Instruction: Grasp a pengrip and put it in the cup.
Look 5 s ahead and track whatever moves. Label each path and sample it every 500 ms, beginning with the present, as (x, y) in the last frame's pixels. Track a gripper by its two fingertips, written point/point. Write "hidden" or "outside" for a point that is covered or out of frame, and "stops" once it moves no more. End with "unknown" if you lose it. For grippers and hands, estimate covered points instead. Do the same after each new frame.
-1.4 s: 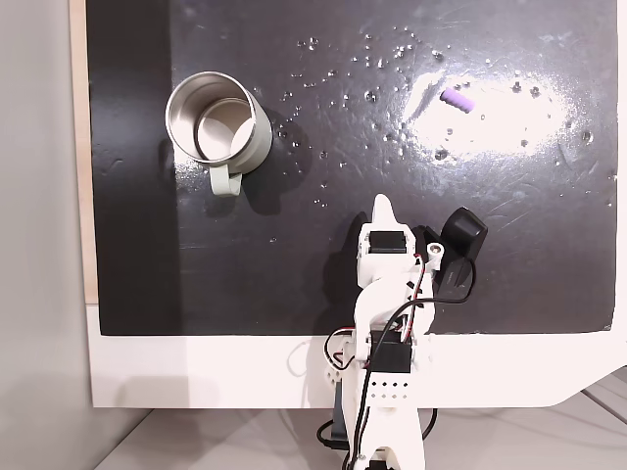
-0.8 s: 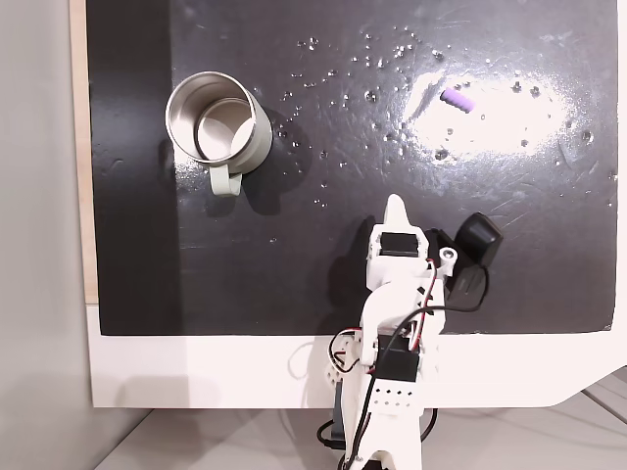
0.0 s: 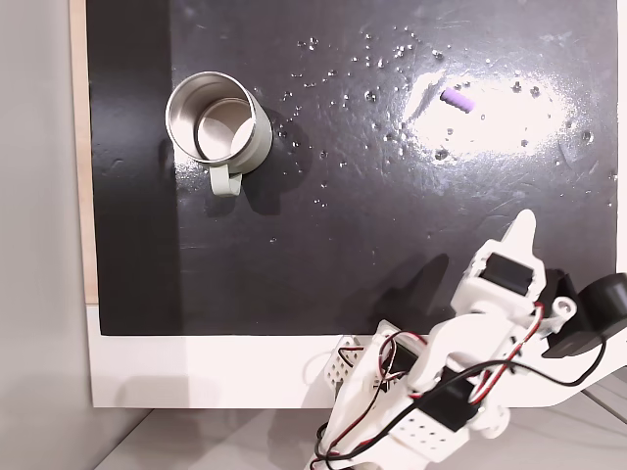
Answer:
gripper: (525, 216)/(525, 216) (561, 145)/(564, 141) (546, 113)/(552, 101) (521, 123)/(526, 105) (490, 113)/(494, 83) (479, 108)/(482, 78) (453, 118)/(454, 90) (458, 123)/(461, 97) (462, 123)/(462, 122) (487, 79)/(487, 78) (359, 37)/(359, 36)

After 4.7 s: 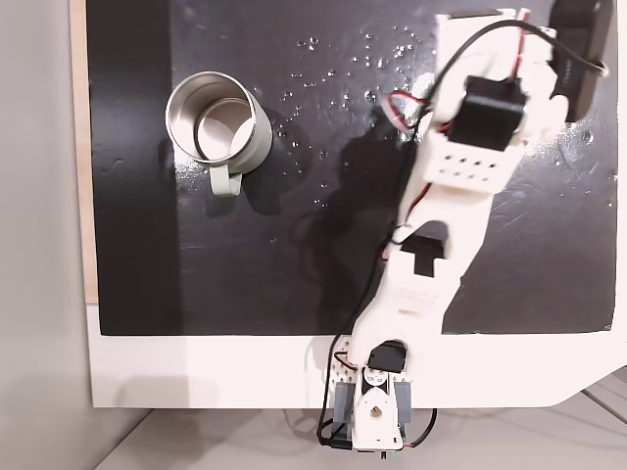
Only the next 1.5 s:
gripper: (461, 45)/(461, 44) (293, 52)/(293, 51) (192, 113)/(192, 112) (200, 108)/(184, 82)

